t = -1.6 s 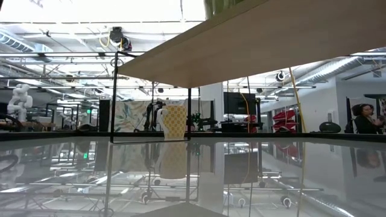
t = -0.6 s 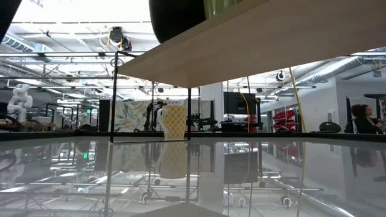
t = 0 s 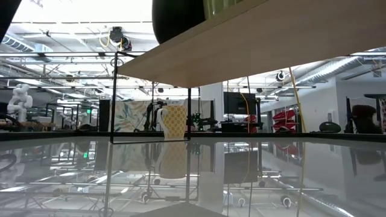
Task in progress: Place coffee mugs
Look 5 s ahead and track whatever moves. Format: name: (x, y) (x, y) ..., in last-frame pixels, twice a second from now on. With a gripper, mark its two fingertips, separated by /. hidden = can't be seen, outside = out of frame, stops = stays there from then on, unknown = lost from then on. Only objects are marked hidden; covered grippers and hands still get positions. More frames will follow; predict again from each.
black robot gripper: outside outside outside outside (171, 14)/(183, 4) (172, 13)/(184, 4) (173, 13)/(185, 4) (173, 11)/(184, 3) (171, 14)/(181, 4) (169, 19)/(179, 7) (167, 22)/(178, 9)

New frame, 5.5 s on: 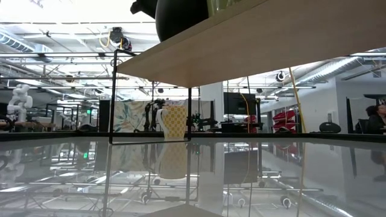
black robot gripper: (167, 22)/(178, 9) (167, 22)/(178, 9) (167, 22)/(178, 9) (167, 24)/(178, 10) (166, 25)/(177, 11) (165, 26)/(176, 12) (165, 28)/(176, 13) (164, 30)/(175, 14) stops

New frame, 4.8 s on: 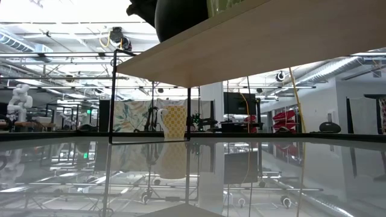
black robot gripper: (164, 31)/(175, 15) (163, 34)/(174, 17) (162, 36)/(173, 19) (163, 35)/(174, 19) (163, 33)/(174, 18) (163, 32)/(174, 17) (164, 29)/(175, 15) (166, 23)/(176, 10) (166, 23)/(176, 9) (166, 21)/(176, 7) (165, 19)/(177, 4)

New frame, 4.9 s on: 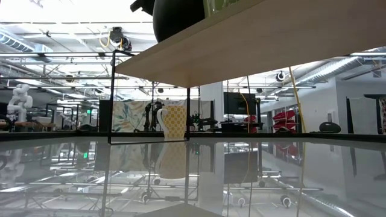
black robot gripper: (165, 19)/(177, 4) outside (160, 7)/(171, 1) (160, 10)/(172, 1) (161, 17)/(173, 5) (163, 25)/(174, 10) (159, 18)/(171, 4) (158, 15)/(170, 3) (158, 14)/(169, 2) (158, 14)/(169, 2) (155, 23)/(168, 8)

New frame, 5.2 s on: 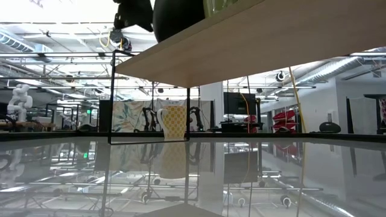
black mug: (183, 12) (183, 12) (183, 12) (172, 13) stops
black robot gripper: (153, 32)/(166, 14) (153, 48)/(166, 29) (157, 47)/(167, 30) (159, 47)/(165, 29) (166, 47)/(171, 29) (162, 44)/(170, 27) (158, 47)/(168, 31) (157, 57)/(167, 45) (157, 68)/(165, 58) (164, 87)/(169, 77) (169, 104)/(169, 97)

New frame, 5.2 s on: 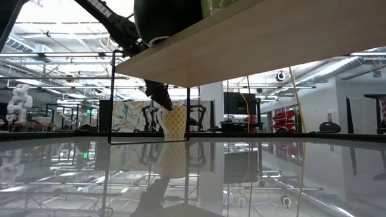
yellow patterned mug: (173, 123) (173, 122) (171, 120) (165, 92) (158, 56) (152, 20) (148, 17) (144, 21) (141, 25) (149, 29) (151, 31)
black robot gripper: (171, 110)/(169, 104) (174, 110)/(169, 111) (172, 117)/(168, 116) (167, 90)/(166, 90) (160, 54)/(163, 56) (153, 17)/(160, 22) (151, 12)/(159, 17) (149, 14)/(157, 20) (147, 16)/(156, 22) (154, 20)/(162, 25) (155, 20)/(166, 26)

